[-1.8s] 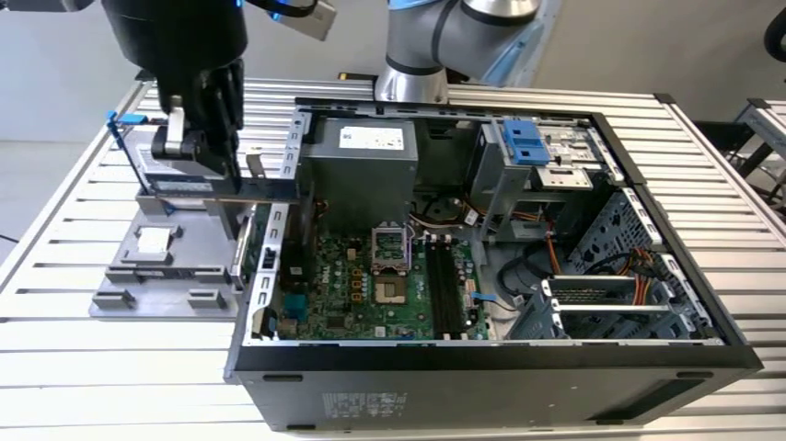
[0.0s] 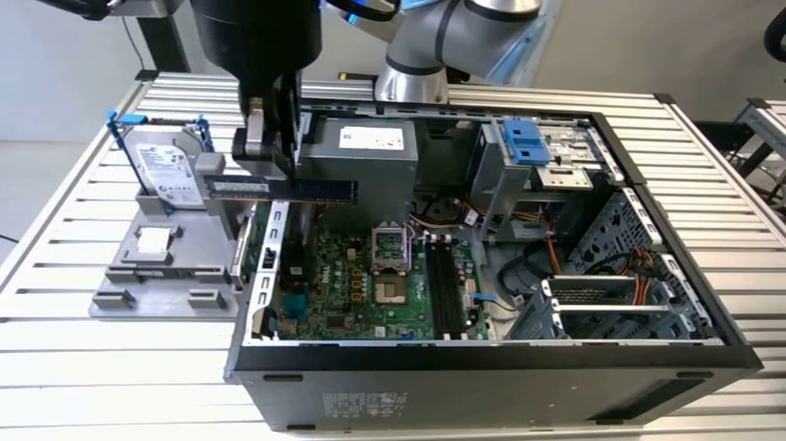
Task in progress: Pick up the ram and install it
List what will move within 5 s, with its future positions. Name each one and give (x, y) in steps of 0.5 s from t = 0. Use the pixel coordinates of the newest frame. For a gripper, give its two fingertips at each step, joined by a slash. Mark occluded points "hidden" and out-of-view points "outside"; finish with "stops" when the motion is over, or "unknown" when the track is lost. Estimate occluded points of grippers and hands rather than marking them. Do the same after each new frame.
blue RAM stick: (281, 190) (291, 190) (307, 189) (324, 189) (342, 189) (361, 189) (380, 189) (399, 190) (419, 190) (435, 190) (451, 190)
gripper: (288, 188)/(288, 188) (298, 188)/(298, 188) (314, 188)/(314, 188) (331, 188)/(331, 188) (350, 189)/(350, 189) (369, 189)/(369, 189) (387, 189)/(387, 189) (406, 189)/(406, 189) (425, 190)/(425, 190) (443, 190)/(443, 190) (457, 189)/(457, 189)

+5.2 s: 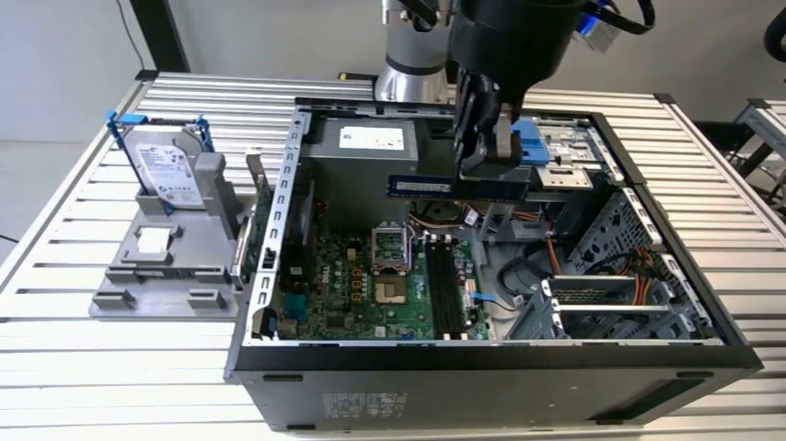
blue RAM stick: (457, 190) (469, 188) (479, 186) (481, 180) (482, 176) (484, 175) stops
gripper: (462, 189)/(462, 189) (474, 188)/(474, 188) (482, 186)/(482, 186) (483, 180)/(483, 180) (484, 174)/(484, 174) (489, 174)/(489, 174) stops

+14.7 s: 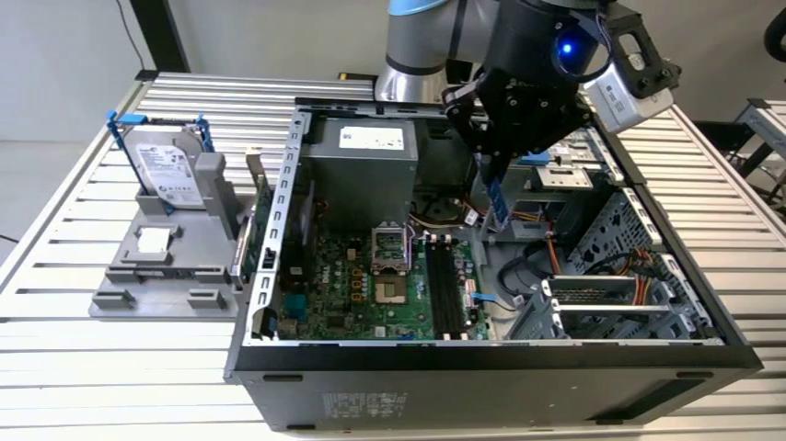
blue RAM stick: (490, 181) (489, 185) (489, 188) (490, 191) (491, 193) (491, 196) (490, 198) (489, 202) (488, 207) (487, 212) (484, 217)
gripper: (490, 178)/(490, 178) (489, 182)/(489, 182) (490, 185)/(490, 185) (492, 189)/(492, 189) (492, 190)/(492, 190) (492, 190)/(492, 190) (491, 194)/(491, 194) (489, 197)/(489, 197) (489, 198)/(489, 198) (487, 203)/(487, 203) (485, 209)/(485, 209)

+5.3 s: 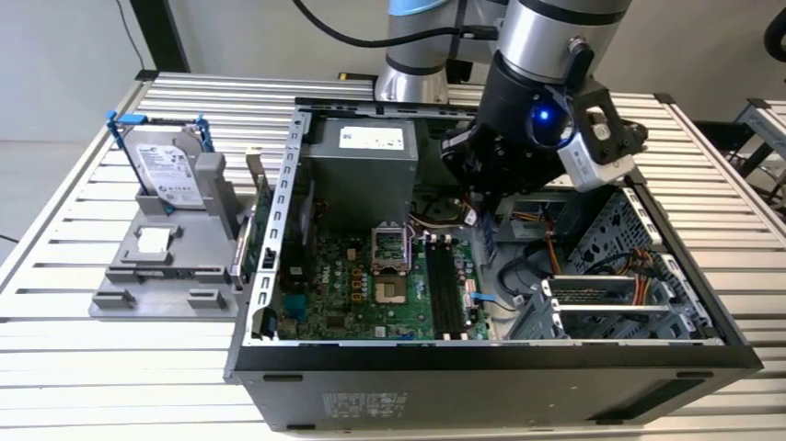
blue RAM stick: (483, 220) (481, 226) (479, 231) (477, 235) (475, 240) (472, 243) (469, 250) (462, 267) (461, 268) stops
gripper: (484, 212)/(484, 212) (482, 217)/(482, 217) (481, 222)/(481, 222) (479, 226)/(479, 226) (476, 231)/(476, 231) (475, 236)/(475, 236) (473, 248)/(473, 248) (467, 261)/(467, 261) (466, 262)/(466, 262) (466, 265)/(466, 265) (465, 269)/(465, 269)

